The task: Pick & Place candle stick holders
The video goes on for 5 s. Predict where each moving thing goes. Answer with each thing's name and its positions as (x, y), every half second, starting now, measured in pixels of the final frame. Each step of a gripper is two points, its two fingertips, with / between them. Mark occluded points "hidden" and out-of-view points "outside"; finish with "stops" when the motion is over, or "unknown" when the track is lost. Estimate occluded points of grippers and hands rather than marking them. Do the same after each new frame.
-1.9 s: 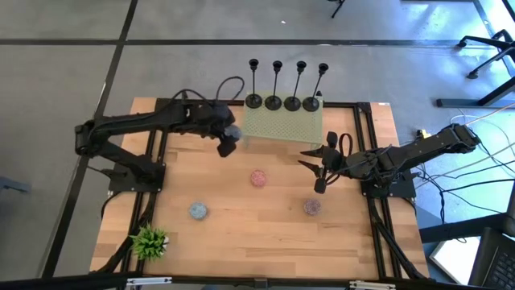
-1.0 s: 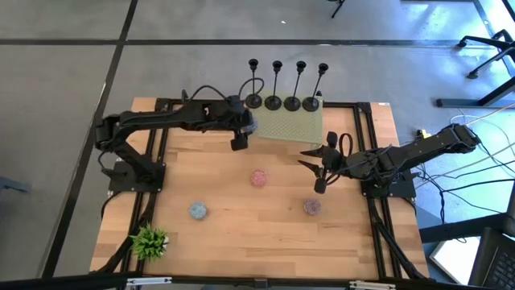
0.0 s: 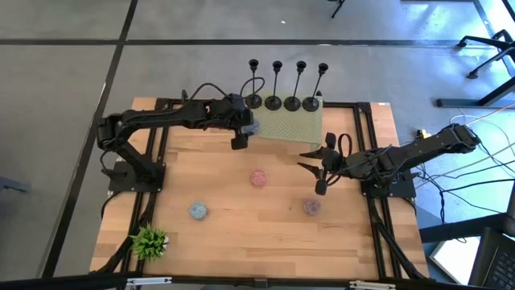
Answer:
robot's left gripper: (251, 116)/(253, 134) (252, 111)/(254, 129) (255, 120)/(257, 138) (231, 160)/(230, 179) (204, 196)/(207, 215) (191, 199)/(197, 216) (186, 195)/(187, 214) (193, 202)/(195, 219) (197, 202)/(200, 219) (201, 200)/(205, 217) (202, 203)/(203, 218)
robot's right gripper: (298, 163)/(300, 155) (298, 163)/(300, 155) (298, 163)/(300, 155) (298, 163)/(300, 155) (296, 155)/(299, 142) (295, 147)/(301, 131) (294, 154)/(298, 138) stops

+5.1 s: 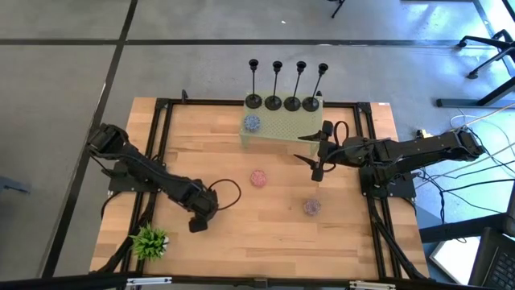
light blue patterned candle tin: hidden (234, 193) (263, 146) (271, 130) (271, 126) (271, 126) hidden hidden hidden hidden (274, 123)
robot's left gripper: (202, 203)/(203, 218) (235, 185)/(236, 201) (264, 137)/(265, 155) (273, 123)/(272, 139) (270, 118)/(271, 134) (270, 119)/(271, 135) (272, 119)/(272, 135) (272, 117)/(273, 134) (272, 116)/(271, 134) (270, 116)/(269, 135) (239, 125)/(242, 146)
robot's right gripper: (294, 155)/(298, 138) (294, 154)/(298, 138) (294, 155)/(298, 138) (294, 155)/(298, 139) (289, 156)/(293, 141) (284, 132)/(286, 128) (277, 123)/(278, 121) (275, 123)/(276, 122) (276, 122)/(277, 120) (279, 122)/(280, 121) (294, 140)/(295, 136)

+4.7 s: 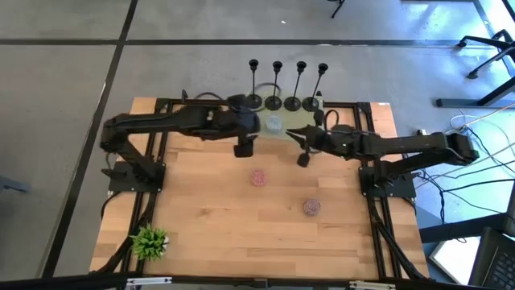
robot's left gripper: (255, 114)/(257, 135) (235, 138)/(239, 159) (241, 162)/(242, 180) (240, 160)/(242, 178) (240, 160)/(242, 178) (240, 160)/(242, 178) (240, 160)/(242, 178) (240, 160)/(242, 178) (240, 160)/(242, 178) (237, 164)/(238, 182) (237, 166)/(238, 182)
robot's right gripper: (285, 131)/(286, 129) (293, 150)/(295, 142) (275, 179)/(277, 164) (261, 185)/(262, 170) (259, 185)/(259, 168) (258, 184)/(259, 168) (258, 184)/(258, 168) (260, 183)/(260, 169) (260, 185)/(260, 173) (256, 187)/(254, 170) (255, 185)/(253, 168)

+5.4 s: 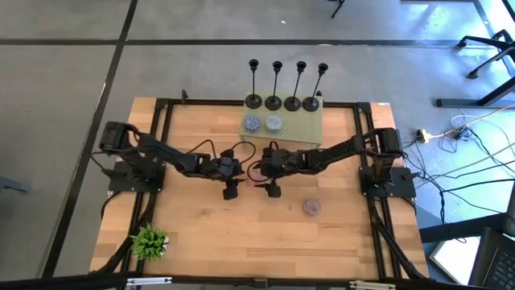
pink patterned candle tin: (255, 176) (257, 176) (258, 179) (259, 182) (271, 181) (287, 151) (292, 126) stops
robot's left gripper: (245, 173)/(245, 180) (250, 176)/(250, 179) (250, 176)/(251, 179) (250, 175)/(251, 179) (248, 167)/(249, 171) stops
robot's right gripper: (255, 185)/(254, 168) (256, 185)/(255, 169) (258, 185)/(257, 170) (258, 188)/(257, 173) (268, 193)/(267, 178) (285, 156)/(291, 140) (287, 135)/(295, 120) stops

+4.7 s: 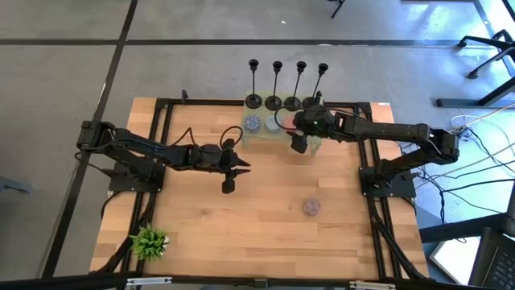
robot's right gripper: (287, 132)/(294, 117) (288, 132)/(294, 117) (287, 132)/(294, 118) (287, 137)/(293, 123) (288, 133)/(295, 119) (286, 132)/(294, 117) (286, 130)/(294, 115) (293, 149)/(296, 130) (320, 200)/(314, 182) (319, 214)/(312, 196) (314, 215)/(308, 197)

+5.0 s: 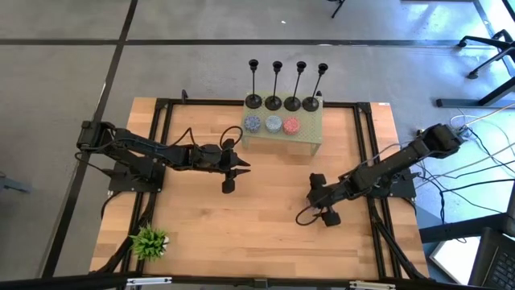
purple patterned candle tin: (312, 207) (312, 207) (310, 211) (313, 212) (316, 213) (316, 211) hidden hidden hidden hidden (311, 124)
robot's right gripper: (314, 215)/(308, 197) (312, 216)/(307, 198) (312, 220)/(307, 202) (313, 221)/(308, 204) (316, 222)/(310, 204) (314, 217)/(310, 203) (311, 215)/(309, 199) (318, 169)/(321, 151) (308, 139)/(313, 123) (308, 129)/(313, 115) (309, 133)/(314, 119)

